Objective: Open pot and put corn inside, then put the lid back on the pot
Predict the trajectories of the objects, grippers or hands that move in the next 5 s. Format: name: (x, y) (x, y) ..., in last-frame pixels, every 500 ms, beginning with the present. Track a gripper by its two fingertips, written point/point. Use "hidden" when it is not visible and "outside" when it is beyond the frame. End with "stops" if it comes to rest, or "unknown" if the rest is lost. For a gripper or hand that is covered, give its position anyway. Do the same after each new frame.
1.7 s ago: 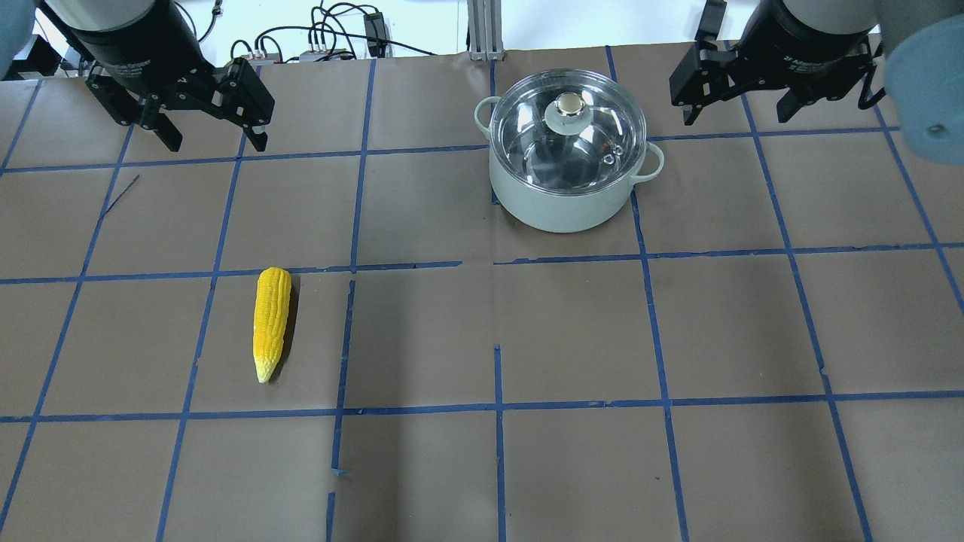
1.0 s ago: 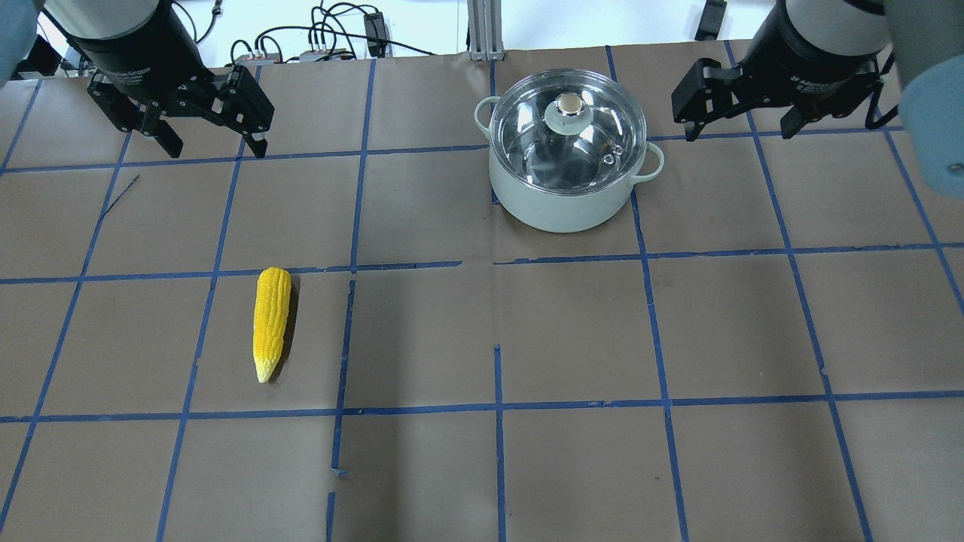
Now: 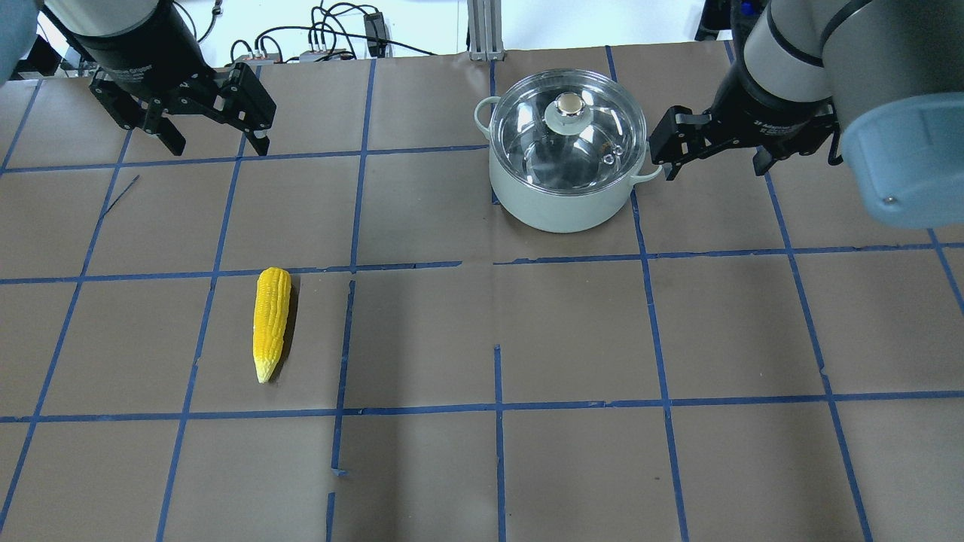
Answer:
robot's right gripper: (669, 174)/(751, 171) (666, 171)/(746, 168) (647, 120)/(723, 118) (573, 108)/(638, 107) (555, 93)/(614, 89) (558, 93)/(616, 90) (549, 104)/(606, 101) (549, 108)/(606, 105) (551, 114)/(604, 110) (556, 116)/(592, 114) (553, 109)/(584, 107)

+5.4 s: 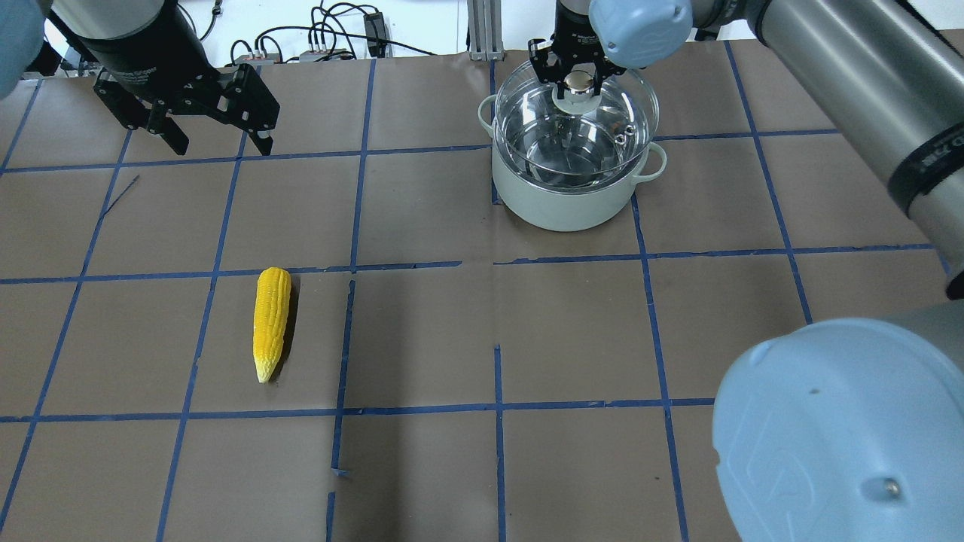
glass pot lid: (577, 117) (612, 105) (653, 130) (684, 187) (696, 216) stops
yellow corn cob: (271, 322) (271, 322) (271, 322) (271, 322) (271, 322) (282, 307) (326, 256) (416, 182) (455, 160) (494, 139) (532, 117)
robot's left gripper: (188, 148)/(266, 147) (189, 176)/(261, 175) (204, 233)/(263, 233) (235, 278)/(288, 279) (242, 298)/(288, 299) (262, 291)/(283, 291) (312, 227)/(329, 226) (402, 150)/(418, 149) (473, 111)/(488, 110) (497, 103)/(511, 103) (510, 89)/(524, 89)
robot's right gripper: (562, 95)/(594, 93) (591, 79)/(628, 75) (634, 104)/(677, 99) (668, 165)/(711, 161) (677, 193)/(721, 190) stops

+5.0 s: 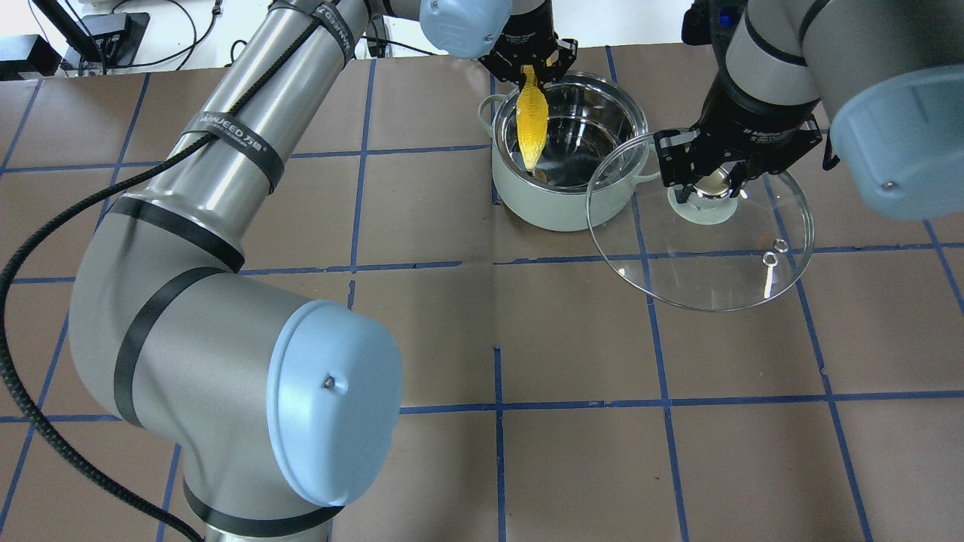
glass pot lid: (700, 220) (700, 220) (700, 220) (695, 212) (670, 179) (622, 140) (599, 129) (586, 129) (579, 129) stops
yellow corn cob: (532, 117) (542, 116) (573, 143) (584, 149) stops
robot's left gripper: (509, 89)/(524, 89) (511, 83)/(530, 83) (489, 79)/(541, 79) (465, 77)/(522, 76) (386, 91)/(446, 92) (288, 147)/(353, 145) (215, 156)/(289, 155) (211, 144)/(287, 142) stops
robot's right gripper: (680, 197)/(724, 193) (679, 198)/(724, 194) (680, 198)/(725, 193) (679, 194)/(723, 190) (652, 159)/(694, 155) (605, 118)/(642, 113) (578, 102)/(611, 97) (566, 117)/(598, 110) (562, 123)/(594, 116) (562, 117)/(594, 110) (562, 115)/(593, 108)

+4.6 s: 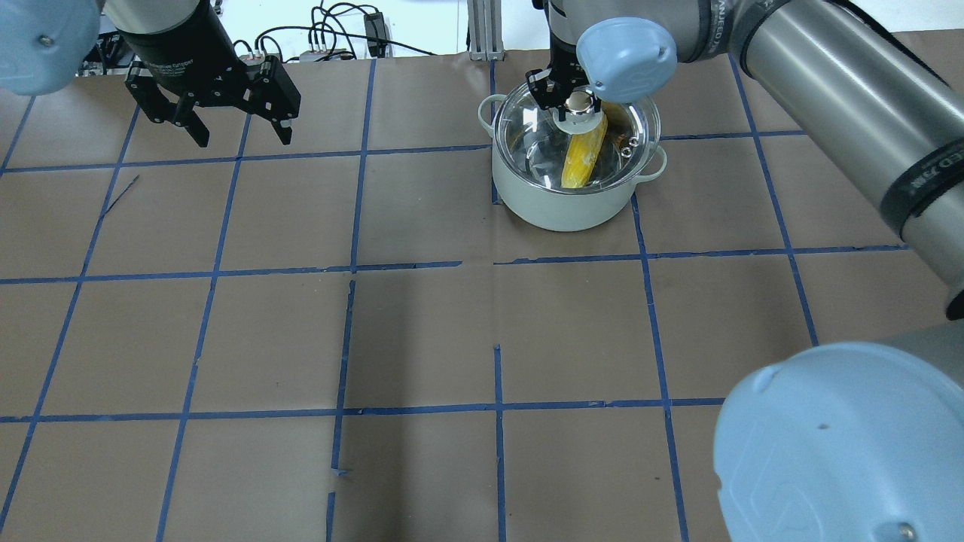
robot's right gripper: (562, 117)/(594, 110) (561, 115)/(592, 108) (561, 116)/(591, 109) (560, 116)/(591, 109) (559, 117)/(590, 110) (558, 116)/(589, 109) (557, 116)/(588, 109) (556, 118)/(587, 111) (556, 105)/(591, 97) (554, 89)/(605, 78) (582, 79)/(644, 71)

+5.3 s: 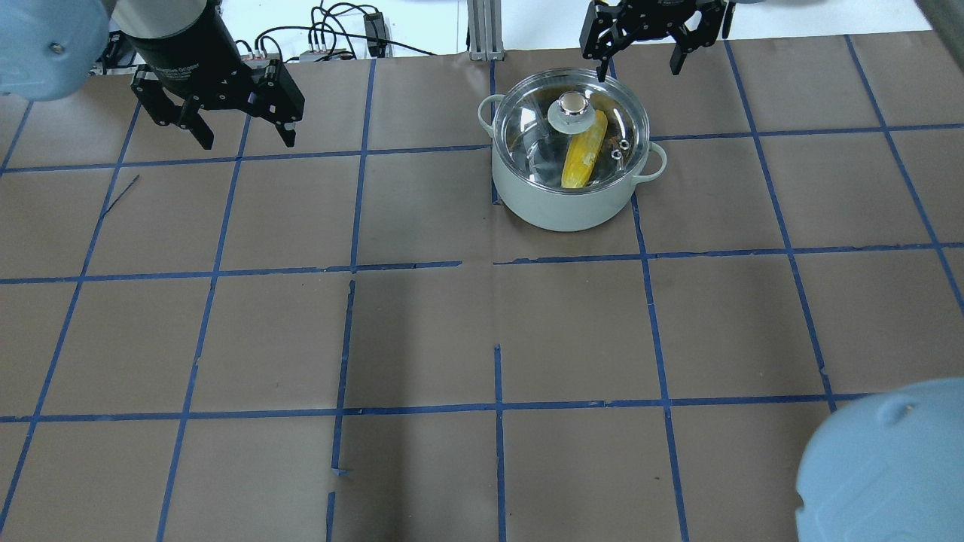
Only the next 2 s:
robot's right gripper: (603, 79)/(670, 74) (632, 91)/(709, 86) (661, 140)/(746, 135) (673, 172)/(759, 166) (674, 173)/(760, 166)

